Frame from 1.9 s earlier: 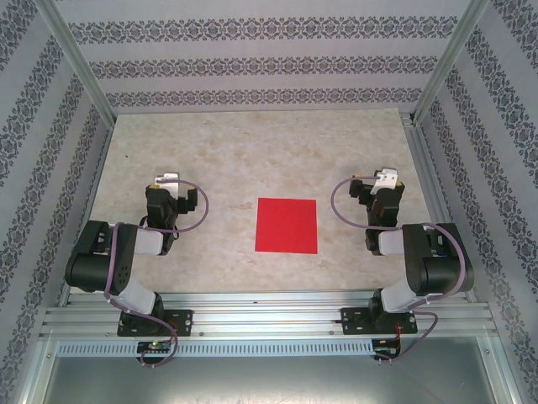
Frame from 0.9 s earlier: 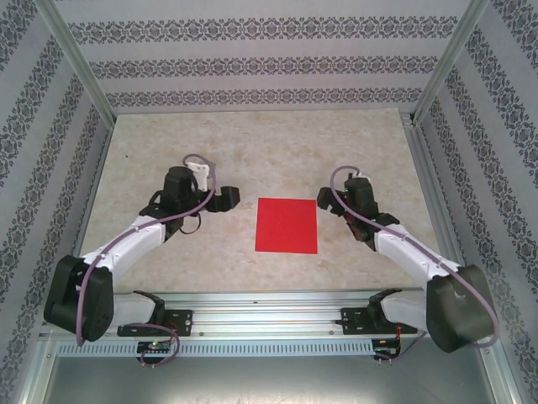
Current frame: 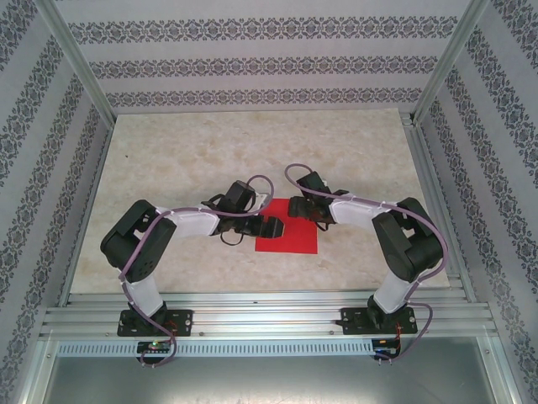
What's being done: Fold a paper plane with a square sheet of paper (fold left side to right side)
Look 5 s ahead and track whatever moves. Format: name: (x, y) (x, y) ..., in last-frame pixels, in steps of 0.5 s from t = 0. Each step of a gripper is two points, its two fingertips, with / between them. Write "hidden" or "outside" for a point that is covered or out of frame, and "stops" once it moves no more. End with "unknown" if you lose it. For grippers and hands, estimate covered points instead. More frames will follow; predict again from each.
red square paper: (287, 226) (281, 224) (289, 217) (307, 199) (289, 193) (287, 192) (279, 203) (272, 215) (269, 221) stops
robot's left gripper: (265, 231)/(282, 232) (266, 231)/(283, 232) (257, 215)/(275, 216) (242, 188)/(255, 186) (257, 184)/(263, 185) (263, 183)/(263, 184) (262, 184)/(262, 185) (252, 204)/(252, 204) (243, 216)/(244, 216) (245, 221)/(250, 220) (253, 218)/(259, 217)
robot's right gripper: (293, 210)/(316, 214) (279, 217)/(298, 221) (291, 215)/(296, 217) (300, 192)/(303, 192) (291, 190)/(291, 188) (290, 189)/(290, 187) (292, 188)/(292, 186) (308, 199)/(322, 202) (294, 218)/(303, 220) (284, 231)/(289, 233) (281, 224)/(288, 226)

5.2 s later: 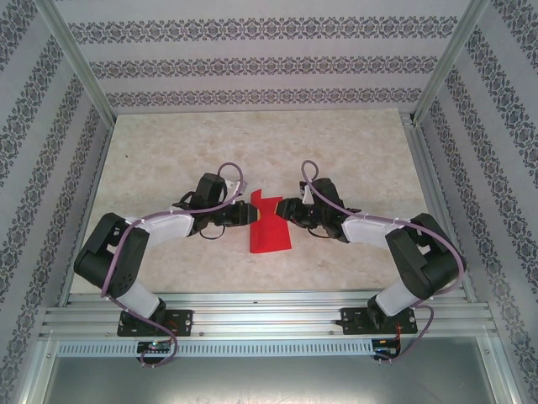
robot's left gripper: (256, 218)/(260, 217) (259, 218)/(262, 218) (260, 218)/(262, 217) (258, 217)/(263, 216) (243, 215)/(258, 213) (250, 219)/(266, 217) (252, 222)/(268, 222) stops
robot's right gripper: (275, 211)/(283, 215) (262, 204)/(267, 209) (261, 202)/(265, 207) (262, 208)/(262, 208) (273, 203)/(273, 203) (278, 205)/(279, 205) (281, 206)/(286, 209) (300, 212)/(307, 215) stops

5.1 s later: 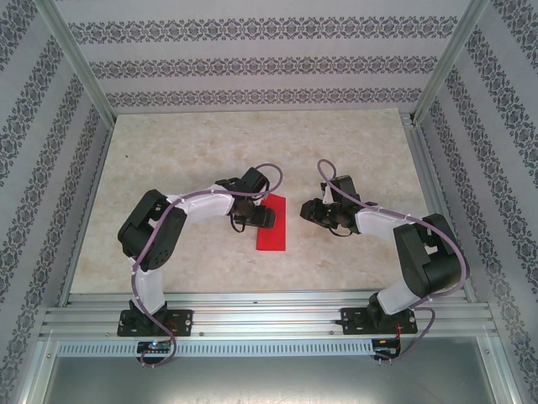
robot's left gripper: (253, 223)/(270, 225) (253, 223)/(270, 225) (253, 223)/(270, 225) (253, 223)/(270, 225) (253, 223)/(270, 225) (260, 218)/(276, 220) (269, 219)/(278, 220) (262, 228)/(269, 228) stops
robot's right gripper: (301, 213)/(308, 217) (293, 215)/(299, 218) (284, 221)/(287, 223) (281, 223)/(283, 224) (281, 224)/(283, 225) (281, 225)/(283, 226) (280, 225)/(283, 226) (280, 225)/(283, 226) (280, 222)/(283, 223) (272, 208)/(274, 209) (271, 208)/(273, 209)

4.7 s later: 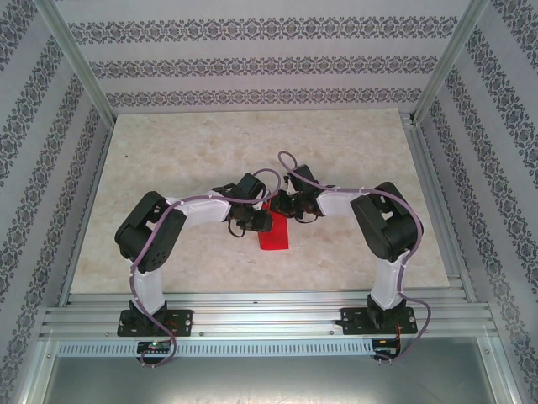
robot's left gripper: (263, 228)/(269, 229) (264, 230)/(272, 231) (267, 236)/(274, 239) (267, 247)/(274, 249) (275, 260)/(281, 263) (260, 218)/(267, 219) (267, 228)/(272, 227) (266, 229)/(272, 228) (267, 229)/(272, 228) (266, 227)/(273, 227) (260, 210)/(267, 210)
robot's right gripper: (270, 209)/(273, 210) (271, 208)/(274, 209) (272, 209)/(274, 210) (272, 209)/(273, 210) (271, 210)/(273, 211) (271, 210)/(273, 210) (271, 210)/(273, 211) (278, 204)/(283, 206) (281, 236)/(284, 237) (281, 242)/(283, 243) (282, 243)/(284, 243)

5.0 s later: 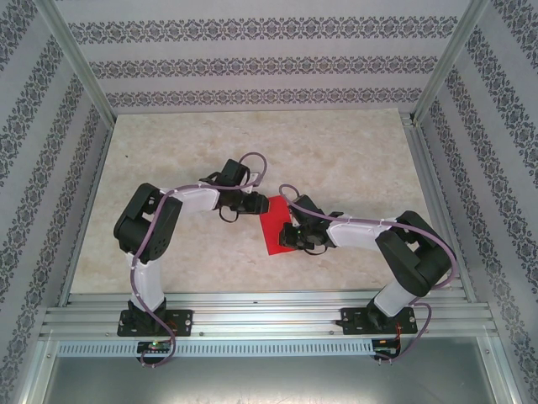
robot's left gripper: (259, 210)/(267, 209) (252, 202)/(259, 201) (260, 212)/(265, 212) (263, 212)/(267, 211) (262, 210)/(267, 210) (260, 203)/(265, 203) (250, 193)/(257, 192) (252, 214)/(260, 214) (262, 232)/(268, 231) stops
robot's right gripper: (282, 243)/(284, 243) (282, 243)/(284, 243) (282, 243)/(284, 243) (281, 243)/(284, 244) (281, 243)/(284, 244) (281, 243)/(284, 243) (280, 242)/(283, 242) (290, 223)/(300, 226) (290, 227)/(301, 230) (283, 209)/(293, 212) (279, 212)/(288, 215)

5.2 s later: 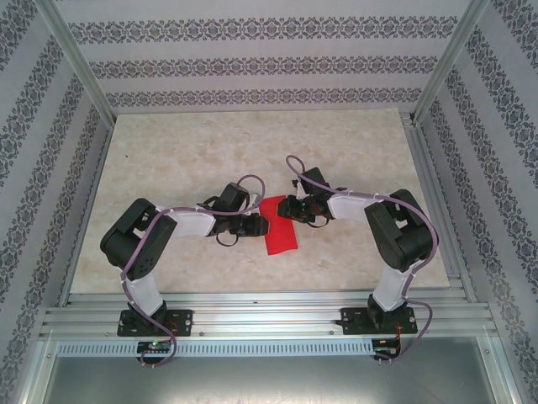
robot's left gripper: (263, 231)/(268, 231) (263, 231)/(268, 230) (257, 227)/(267, 228) (274, 238)/(287, 250) (279, 242)/(290, 252) (284, 248)/(285, 248) (277, 241)/(278, 241) (276, 237)/(277, 238) (272, 237)/(273, 238) (268, 236)/(270, 237) (268, 235)/(271, 236)
robot's right gripper: (278, 214)/(286, 216) (281, 214)/(287, 216) (287, 222)/(288, 222) (286, 221)/(287, 221) (286, 221)/(287, 221) (285, 220)/(289, 222) (299, 222)/(304, 224) (291, 246)/(293, 247) (289, 250)/(291, 250) stops

